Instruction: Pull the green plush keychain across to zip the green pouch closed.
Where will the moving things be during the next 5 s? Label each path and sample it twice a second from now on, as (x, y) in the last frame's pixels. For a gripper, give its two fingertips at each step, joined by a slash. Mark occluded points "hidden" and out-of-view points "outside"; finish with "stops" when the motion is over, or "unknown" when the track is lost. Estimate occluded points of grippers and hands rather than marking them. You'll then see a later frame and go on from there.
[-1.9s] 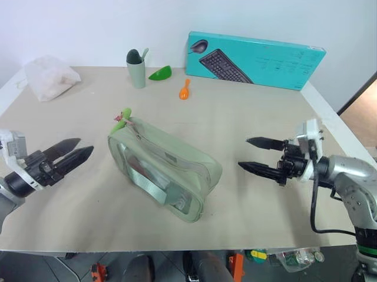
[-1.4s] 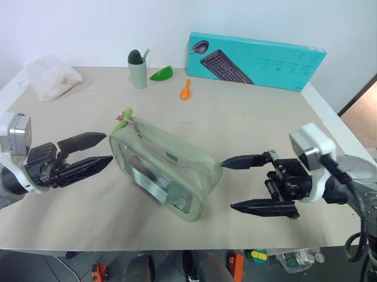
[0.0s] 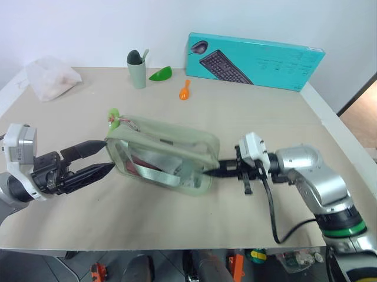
green zippered pouch: (163, 155) (165, 149) (167, 148) (169, 146) (169, 146) (169, 146) (169, 146) (170, 145) (171, 145) stops
green plush keychain: (114, 120) (113, 121) (115, 121) (118, 120) (118, 120) (118, 121) (119, 122) (120, 122) (120, 120) (142, 114) (156, 111)
left gripper: (107, 143)/(115, 164) (106, 141)/(114, 160) (107, 140)/(114, 158) (107, 140)/(115, 156) (96, 129)/(105, 142) (94, 123)/(106, 129) (104, 125)/(115, 126) (115, 127)/(121, 128) (116, 124)/(121, 123) (135, 113)/(141, 114) (144, 107)/(154, 112)
right gripper: (206, 163)/(202, 173) (210, 148)/(207, 163) (212, 138)/(212, 160) (214, 129)/(216, 157) (213, 137)/(211, 151) (212, 141)/(209, 147) stops

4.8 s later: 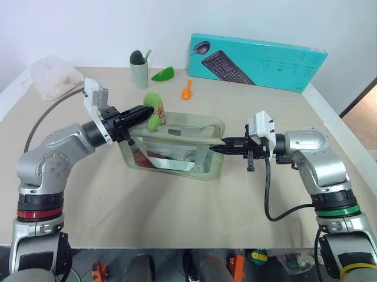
green zippered pouch: (173, 145) (173, 145) (173, 145) (173, 145) (173, 146) (176, 147) (179, 147) stops
green plush keychain: (154, 111) (157, 112) (156, 113) (156, 113) (157, 114) (159, 115) (162, 115) stops
left gripper: (147, 106)/(154, 108) (139, 107)/(155, 118) (107, 123)/(120, 133) (121, 137)/(134, 143) (125, 138)/(132, 140) (127, 139)/(135, 141) (130, 140)/(137, 142) stops
right gripper: (213, 142)/(209, 148) (213, 142)/(209, 148) (212, 142)/(209, 149) (213, 142)/(209, 149) (218, 132)/(215, 144) (222, 94)/(220, 125) (176, 102)/(176, 136) (167, 91)/(169, 125) (157, 100)/(160, 129) (156, 103)/(160, 130) (166, 106)/(164, 127)

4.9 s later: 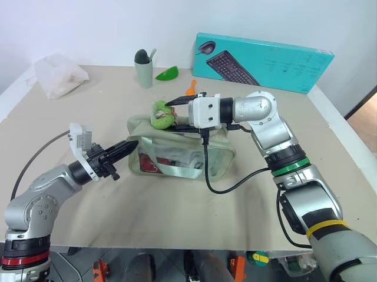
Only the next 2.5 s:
green plush keychain: (163, 115) (161, 115) (204, 102) (247, 130) (236, 141) hidden
left gripper: (131, 140)/(139, 142) (131, 140)/(139, 142) (133, 142)/(140, 144) (139, 144)/(147, 146) (131, 140)/(139, 142) (106, 135)/(117, 139)
right gripper: (165, 105)/(163, 129) (168, 112)/(167, 119) (210, 100)/(209, 106) (251, 129)/(249, 134) (241, 140)/(238, 149) (270, 133)/(262, 152)

